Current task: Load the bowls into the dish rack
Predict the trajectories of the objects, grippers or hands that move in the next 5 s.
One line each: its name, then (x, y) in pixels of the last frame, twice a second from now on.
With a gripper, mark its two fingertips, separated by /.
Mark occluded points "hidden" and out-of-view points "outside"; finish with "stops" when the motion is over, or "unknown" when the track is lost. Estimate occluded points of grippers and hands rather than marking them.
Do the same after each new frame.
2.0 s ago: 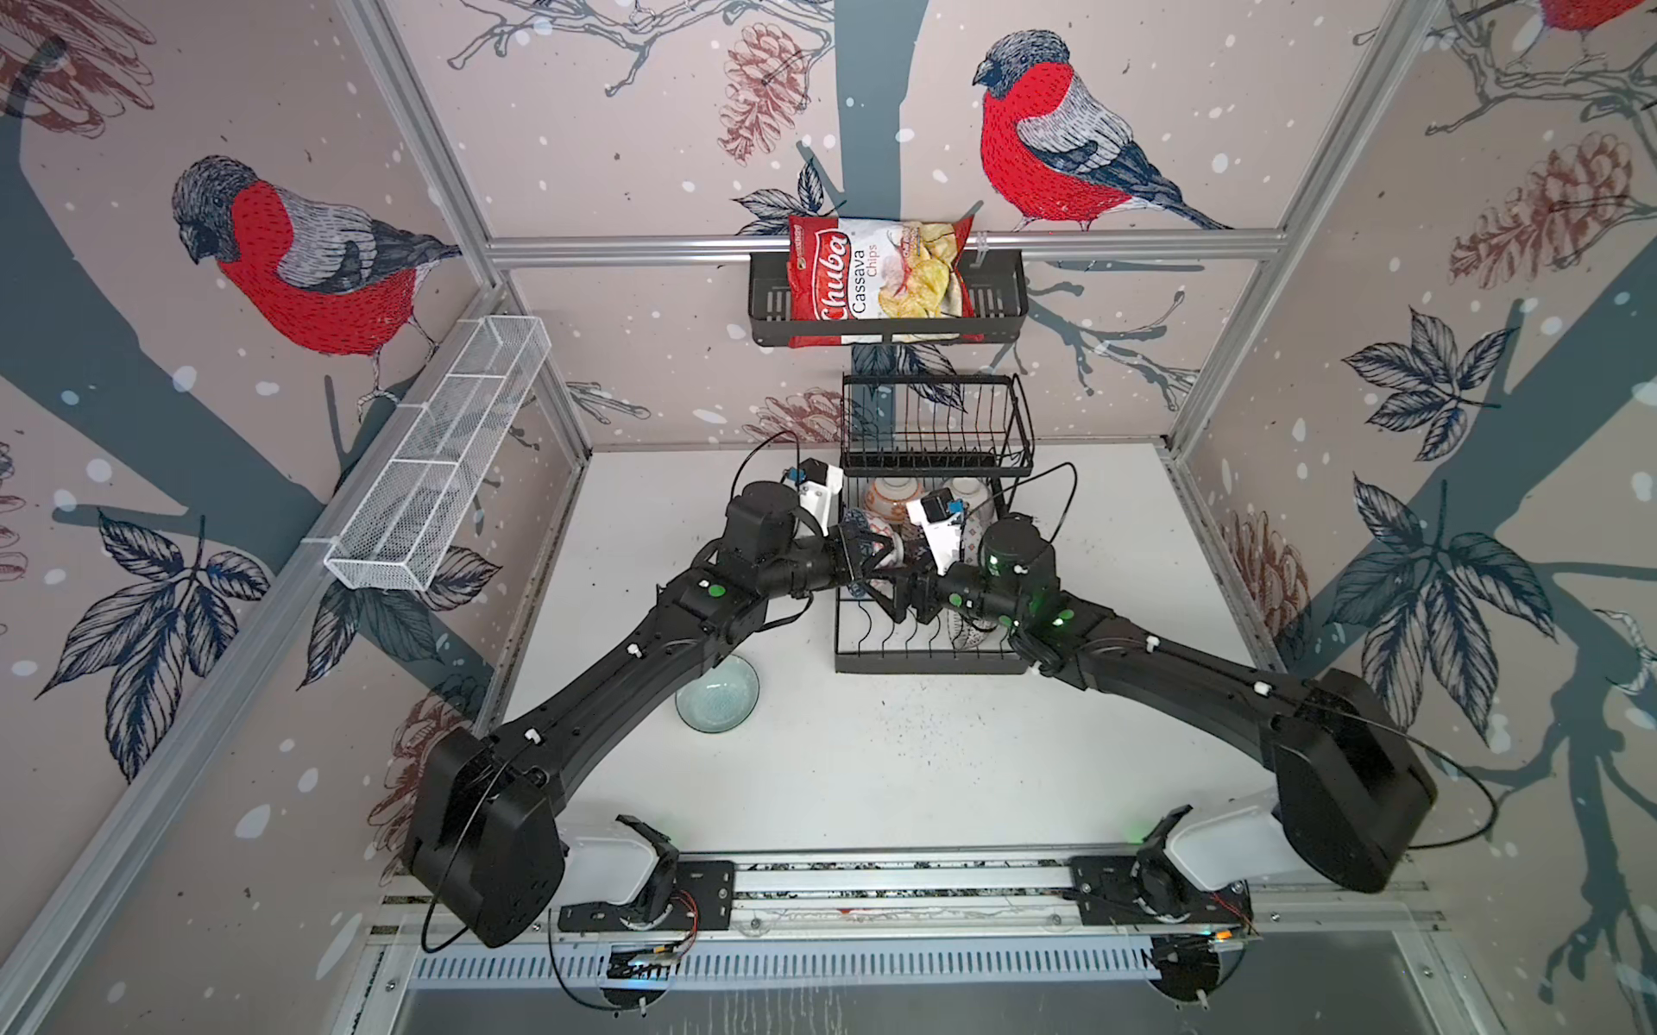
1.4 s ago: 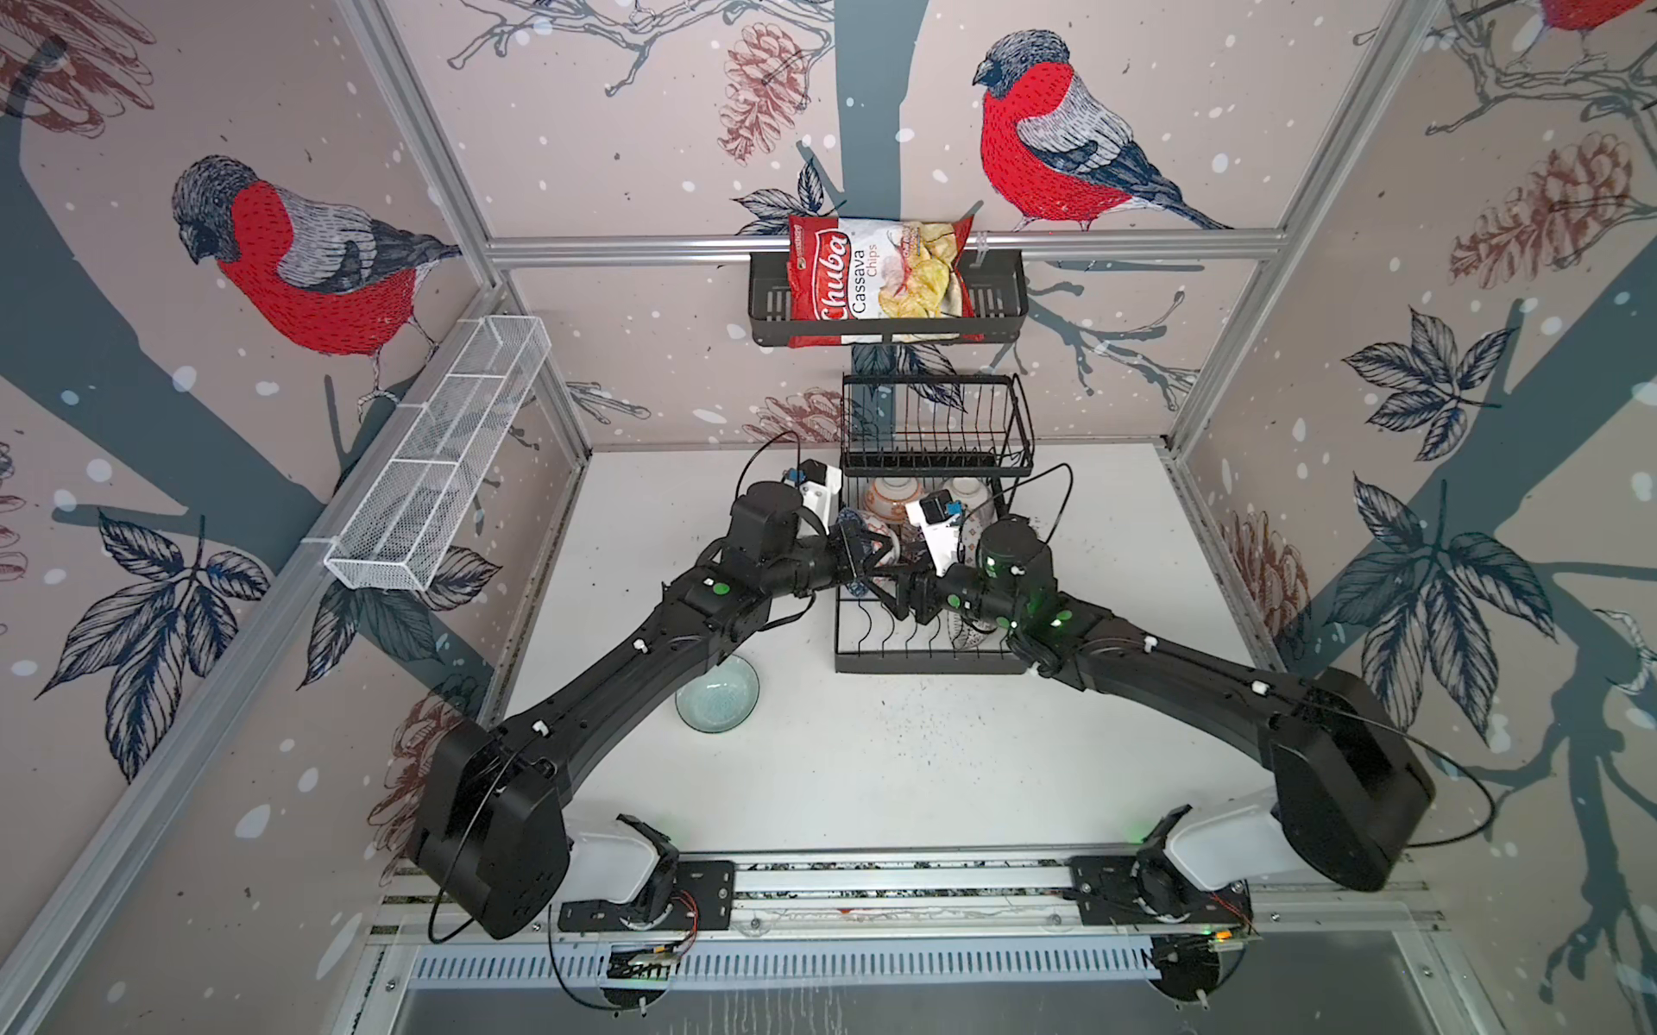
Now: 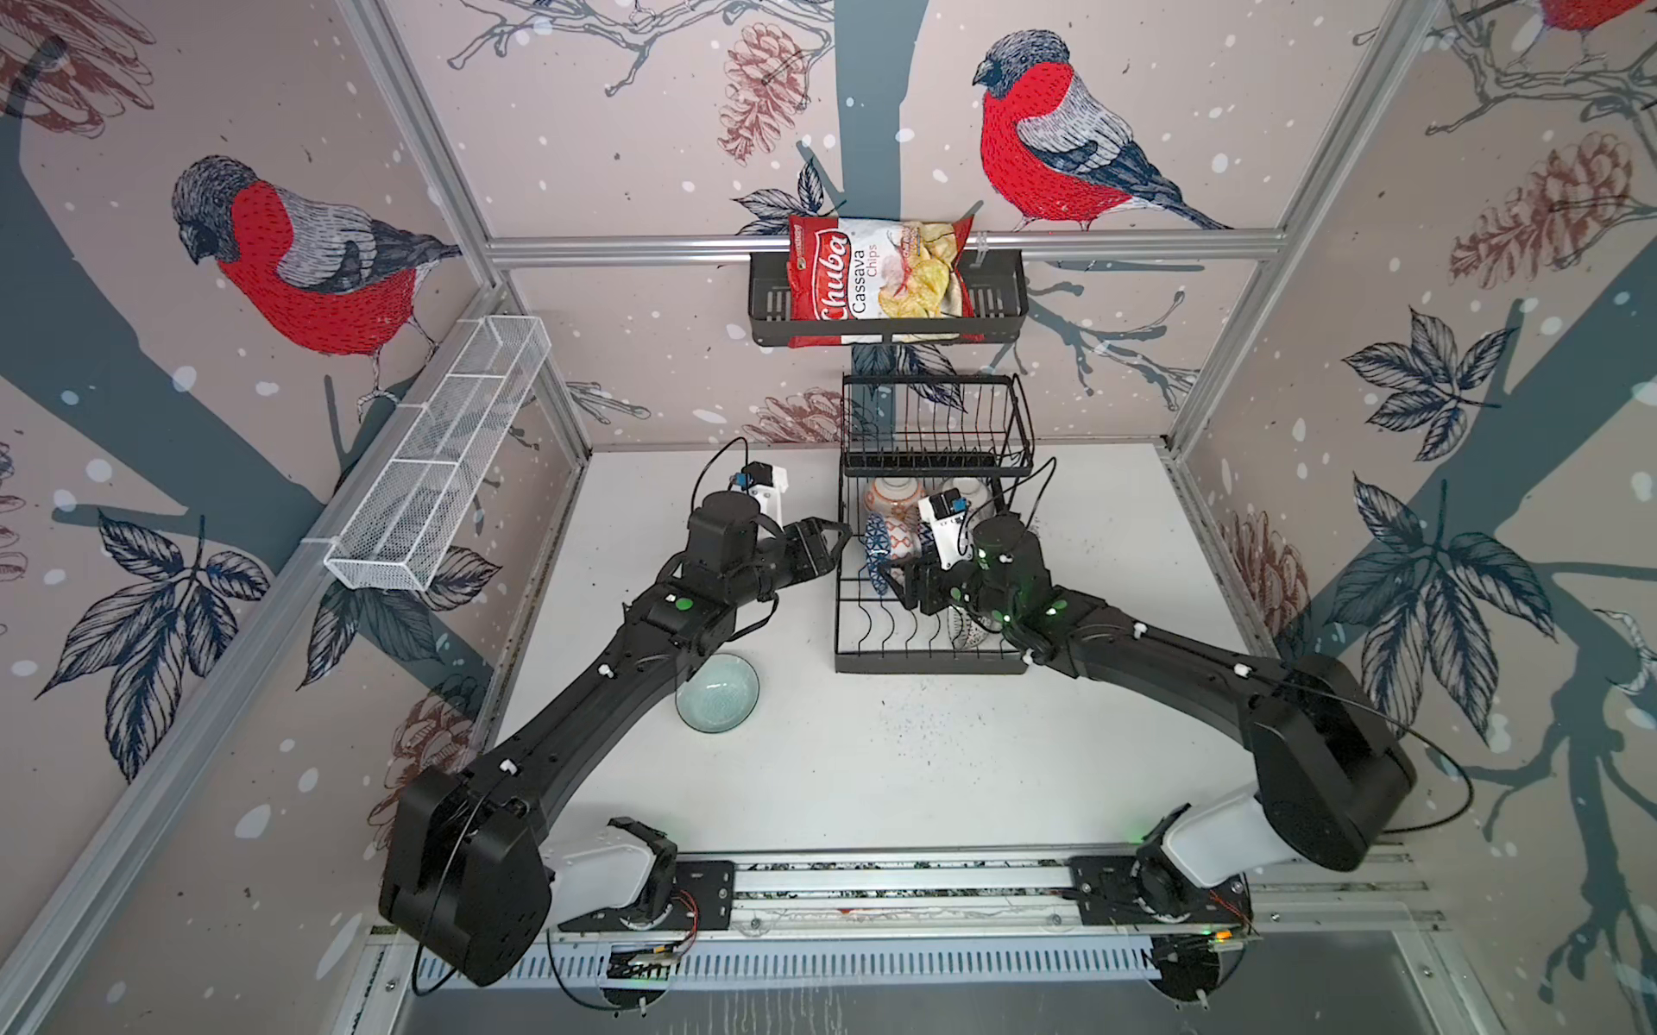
blue patterned bowl: (886, 551) (898, 556) (924, 587) (923, 599) stops
robot's left gripper: (827, 538)/(850, 530) (814, 549)/(838, 541) (812, 552)/(836, 544) (809, 549)/(833, 541) (808, 550)/(832, 542) (806, 556)/(829, 548) (806, 557)/(829, 549) (805, 558)/(829, 550) (791, 566)/(816, 557) (756, 600)/(784, 590) (747, 644)/(776, 634)
robot's right gripper: (879, 567)/(913, 553) (888, 573)/(925, 561) (909, 611)/(949, 600) (909, 621)/(949, 610) (902, 623)/(942, 612) (900, 620)/(940, 612) (903, 628)/(954, 618) (903, 610)/(956, 601) (894, 576)/(948, 567) (898, 556)/(957, 548) (891, 560)/(948, 548)

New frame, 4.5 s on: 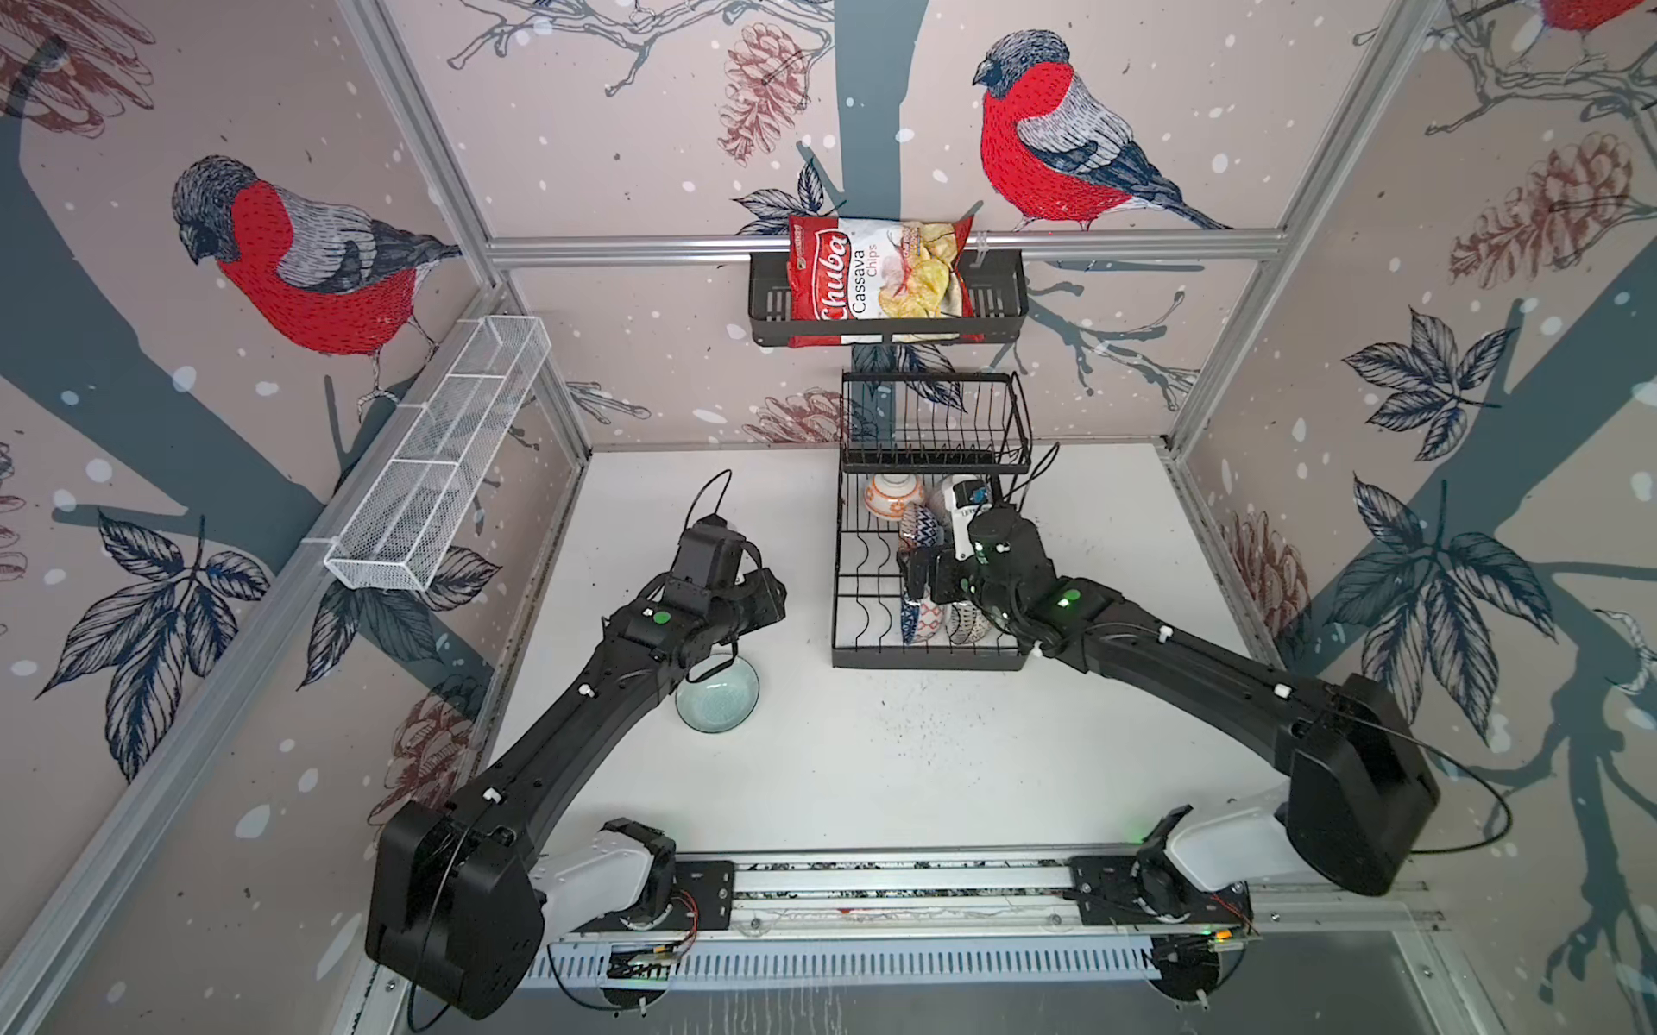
pale green bowl: (717, 691) (717, 691) (717, 691) (717, 691) (719, 691) (739, 662) (772, 620) (808, 587) (835, 567) (848, 558) (852, 556)
robot's left gripper: (756, 600)/(784, 590) (747, 644)/(776, 634) (740, 687)/(769, 679) (742, 699)/(764, 695) (752, 689)/(756, 688) (772, 648)/(776, 647) (807, 598)/(811, 597) (835, 569)/(838, 568) (849, 552)/(852, 551) stops
robot's right gripper: (898, 556)/(957, 548) (891, 560)/(948, 548) (889, 566)/(946, 555) (891, 570)/(947, 558) (889, 573)/(945, 561) (882, 580)/(935, 565) (879, 574)/(931, 553) (877, 584)/(927, 552) (850, 597)/(896, 560) (830, 586)/(875, 552) (827, 587)/(867, 555)

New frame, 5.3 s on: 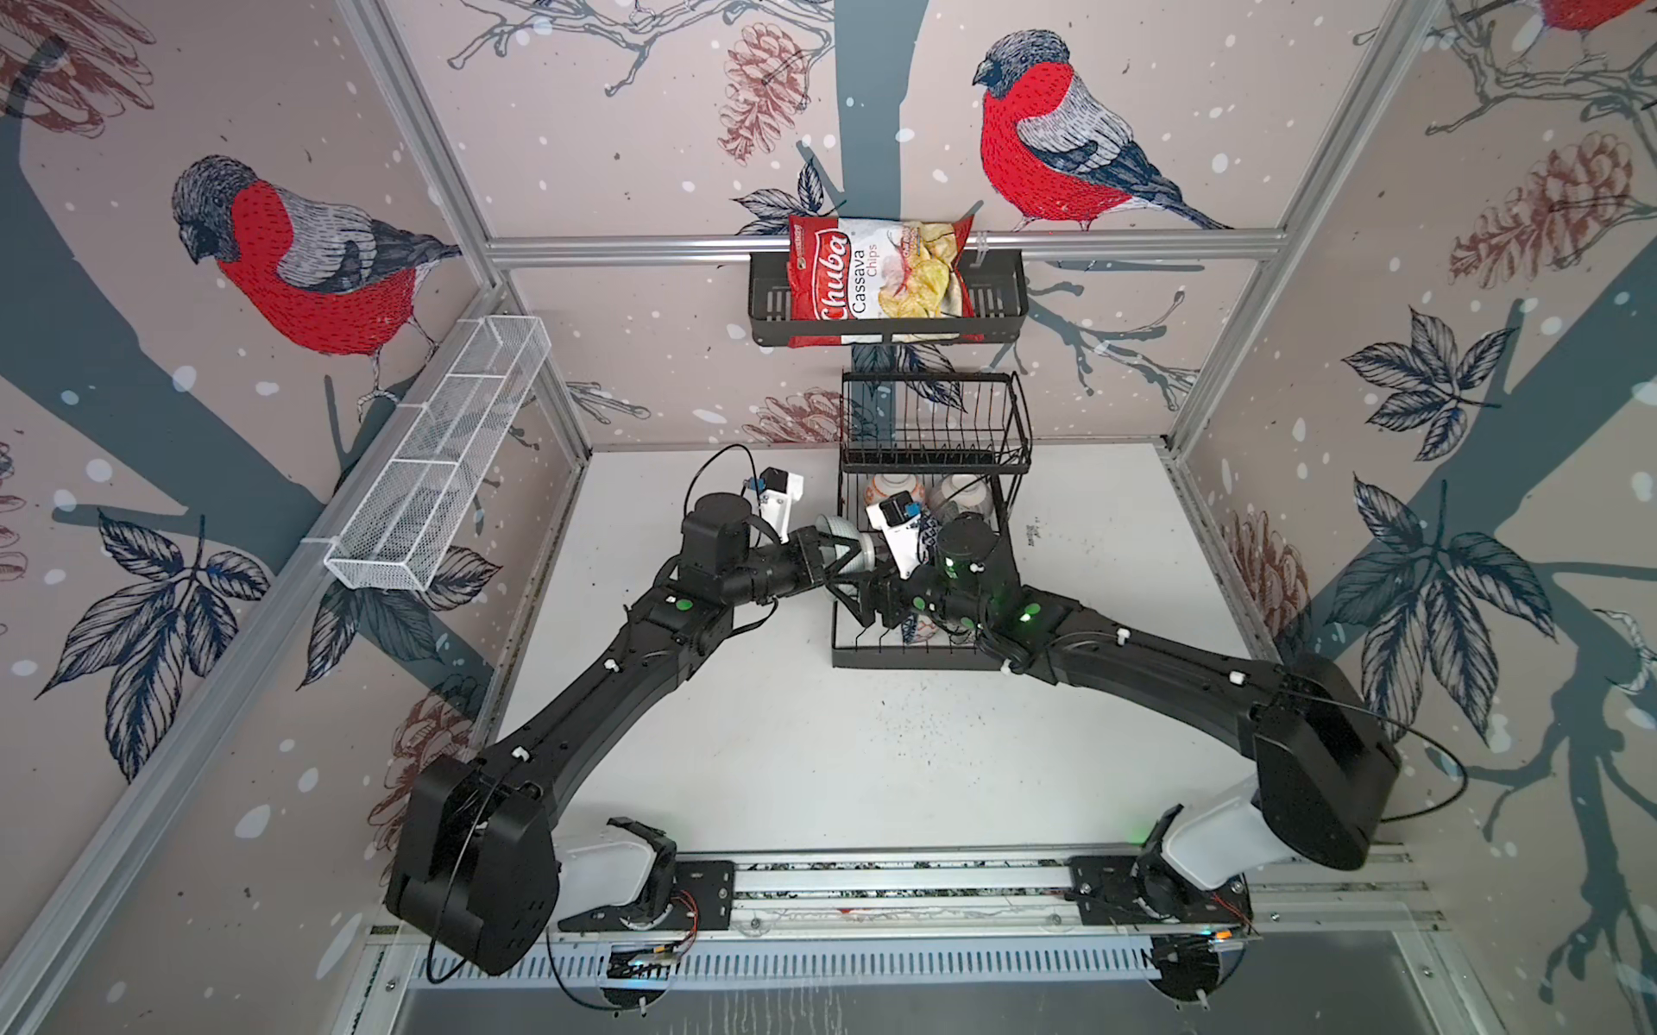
robot's left gripper: (857, 547)/(859, 546) (856, 546)/(859, 545) (855, 546)/(869, 539) (850, 541)/(873, 532) (805, 535)/(836, 523) (767, 539)/(802, 526) (753, 545)/(789, 531) stops
robot's right gripper: (827, 582)/(863, 556) (830, 578)/(862, 556) (833, 579)/(866, 558) (842, 579)/(877, 561) (849, 577)/(886, 562) (852, 583)/(892, 570) (851, 563)/(892, 553) (850, 550)/(891, 541) stops

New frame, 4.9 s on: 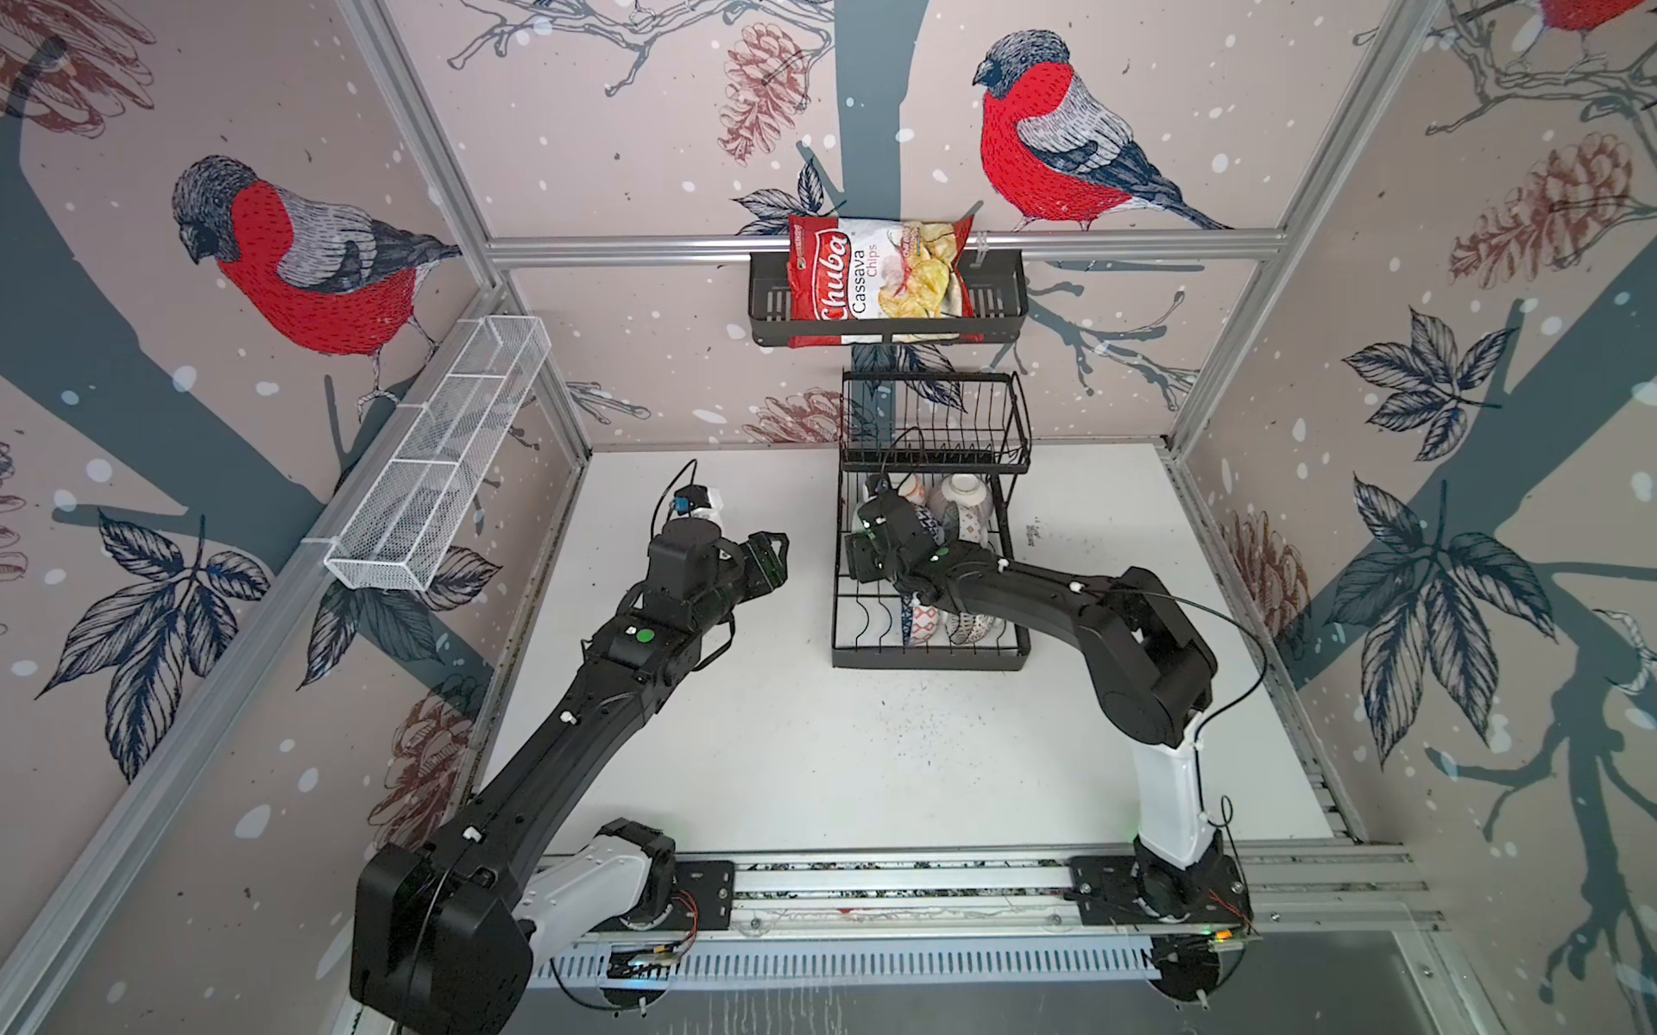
robot's left gripper: (749, 552)/(784, 538) (746, 553)/(782, 540) (745, 553)/(781, 540) (746, 554)/(781, 540) (745, 553)/(780, 539) (742, 554)/(778, 540) (732, 558)/(768, 543) (634, 582)/(682, 549) (594, 607)/(654, 569) (605, 601)/(667, 575) (616, 612)/(679, 595)
robot's right gripper: (849, 547)/(889, 539) (842, 551)/(882, 541) (843, 550)/(886, 541) (845, 550)/(893, 541) (851, 553)/(901, 543) (843, 537)/(894, 525) (866, 537)/(918, 525) (1034, 518)/(1100, 534) (1120, 561)/(1185, 588) (1106, 580)/(1170, 599) (1100, 572)/(1164, 587)

